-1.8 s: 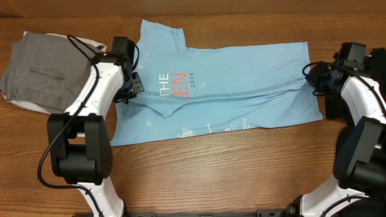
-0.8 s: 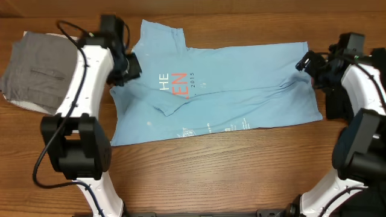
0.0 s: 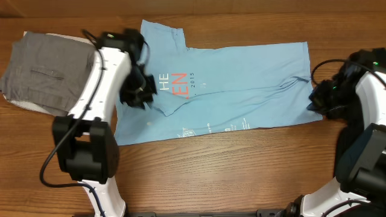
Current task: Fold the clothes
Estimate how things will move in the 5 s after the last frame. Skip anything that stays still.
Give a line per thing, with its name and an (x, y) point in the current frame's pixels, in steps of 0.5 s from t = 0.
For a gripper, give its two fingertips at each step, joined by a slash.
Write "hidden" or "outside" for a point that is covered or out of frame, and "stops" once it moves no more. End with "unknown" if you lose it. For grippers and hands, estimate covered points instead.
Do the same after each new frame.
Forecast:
light blue T-shirt: (211, 89) (211, 89) (211, 89) (212, 90) (212, 90) (212, 90) (212, 90) (210, 95) (209, 98) stops
robot's left gripper: (145, 109)/(151, 107) (156, 138)/(159, 137) (143, 140)/(146, 139) (134, 144)/(137, 143) (128, 138)/(129, 138) (137, 127)/(137, 127) (138, 132)/(138, 132) (127, 138)/(127, 138) (115, 91)/(116, 91) (62, 99)/(93, 82) (62, 99)/(93, 82)
robot's right gripper: (307, 108)/(307, 108) (295, 115)/(295, 115) (298, 123)/(298, 123) (300, 143)/(300, 143) (303, 136)/(303, 136) (299, 109)/(299, 109) (296, 118)/(296, 118) (297, 133)/(297, 133) (279, 100)/(280, 101) (174, 130)/(191, 120) (149, 133)/(164, 121)

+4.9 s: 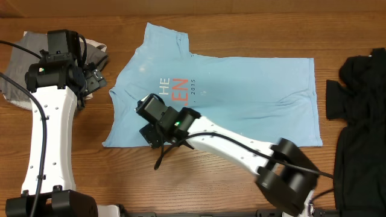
robot's right gripper: (148, 135)/(163, 122) (150, 122)/(163, 111) (159, 114)/(170, 107) (166, 111)/(167, 111) (174, 99)/(174, 99) (173, 85)/(180, 82) (180, 90)/(189, 87) (177, 85)/(187, 84) (177, 89)/(186, 88) (179, 89)/(188, 88) (184, 88)/(184, 88)

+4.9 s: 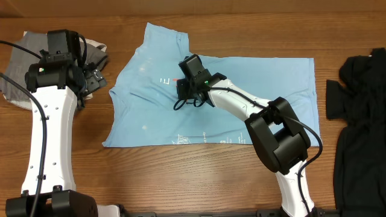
robot's left gripper: (62, 99)/(93, 82) (62, 99)/(93, 82) (62, 99)/(93, 82) (62, 99)/(93, 82) (62, 100)/(93, 82) (62, 99)/(93, 82) (62, 99)/(93, 82) (62, 99)/(93, 82) (62, 99)/(93, 82) (62, 89)/(91, 71) (146, 23)/(167, 20)
robot's right gripper: (184, 89)/(184, 89) (192, 79)/(194, 79) (210, 60)/(229, 62) (328, 34)/(348, 50) (305, 52)/(320, 60) (306, 50)/(323, 56) (304, 57)/(319, 62) (306, 63)/(313, 65) (309, 65)/(310, 65) stops

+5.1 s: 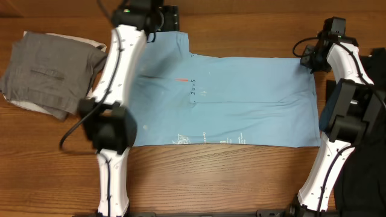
light blue T-shirt: (209, 98) (209, 98) (209, 98) (209, 98) (210, 99) (212, 100) (213, 107) (214, 113) (214, 118) (213, 121) (210, 124)
robot's left gripper: (156, 19)/(176, 18) (135, 30)/(152, 27) (142, 38)/(156, 36) (147, 37)/(148, 37) (147, 40)/(147, 40) (139, 39)/(140, 39) (126, 61)/(127, 61) (125, 78)/(125, 78) (124, 113)/(124, 113) (126, 133)/(126, 133) (118, 133)/(118, 133)
robot's right gripper: (309, 64)/(309, 64) (309, 64)/(309, 64) (309, 64)/(309, 64) (309, 64)/(309, 64) (308, 63)/(309, 63) (304, 68)/(305, 68) (315, 74)/(316, 74) (325, 91)/(325, 91) (324, 119)/(324, 119) (326, 137)/(326, 137) (322, 139)/(322, 140)

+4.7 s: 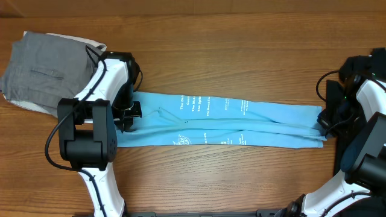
light blue T-shirt: (213, 122) (210, 124) (210, 124) (210, 124) (210, 122) (209, 119) (209, 119) (208, 117) (205, 112) (205, 112) (201, 112)
robot's left gripper: (124, 133)/(124, 133) (118, 133)/(118, 133) (123, 100)/(125, 100) (153, 130)/(153, 130) (151, 134)/(151, 134) (142, 123)/(142, 123) (145, 112)/(145, 112) (142, 104)/(142, 104) (134, 92)/(135, 92) (129, 80)/(130, 80) (134, 117)/(134, 117)
robot's right gripper: (325, 137)/(325, 138) (321, 140)/(322, 141) (317, 106)/(319, 107) (252, 140)/(253, 140) (242, 142)/(242, 142) (243, 141)/(243, 141) (243, 121)/(243, 121) (238, 114)/(239, 114) (234, 109)/(240, 110) (230, 99)/(244, 101) (218, 105)/(233, 106)

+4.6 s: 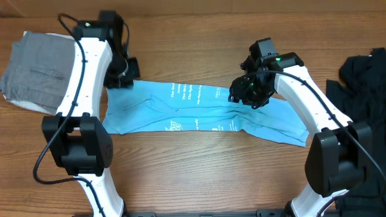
light blue T-shirt: (205, 112) (200, 112) (195, 112) stops
robot's left gripper: (132, 90)/(132, 90) (133, 117)/(134, 117) (119, 118)/(121, 117) (108, 86)/(126, 80) (99, 87)/(131, 76) stops
robot's right gripper: (229, 101)/(243, 103) (217, 107)/(232, 108) (204, 108)/(219, 106) (206, 105)/(206, 105) (193, 108)/(195, 107) (190, 115)/(202, 110) (193, 116)/(199, 104) (191, 119)/(196, 109) (189, 115)/(194, 106) (191, 118)/(196, 109) (196, 117)/(196, 117)

